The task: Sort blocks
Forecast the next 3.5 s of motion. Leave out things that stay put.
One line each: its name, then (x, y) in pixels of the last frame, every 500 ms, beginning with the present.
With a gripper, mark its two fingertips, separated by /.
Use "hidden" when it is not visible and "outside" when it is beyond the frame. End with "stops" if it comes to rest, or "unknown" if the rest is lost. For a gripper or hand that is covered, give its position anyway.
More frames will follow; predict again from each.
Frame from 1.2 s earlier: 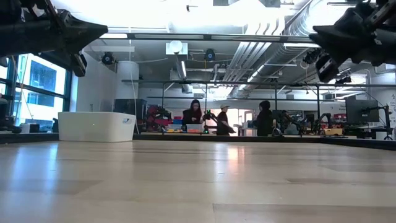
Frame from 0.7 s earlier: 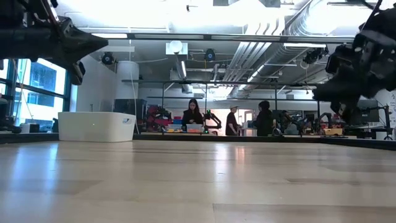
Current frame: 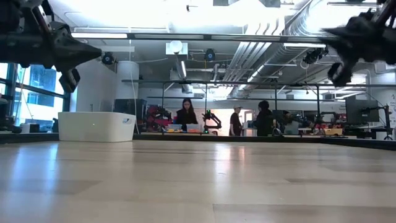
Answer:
robot's left gripper: (101, 54)/(101, 54) (101, 52)/(101, 52) (95, 48)/(95, 48) (89, 43)/(89, 43) stops
robot's right gripper: (316, 42)/(316, 42) (319, 49)/(319, 49) (319, 52)/(319, 52) stops

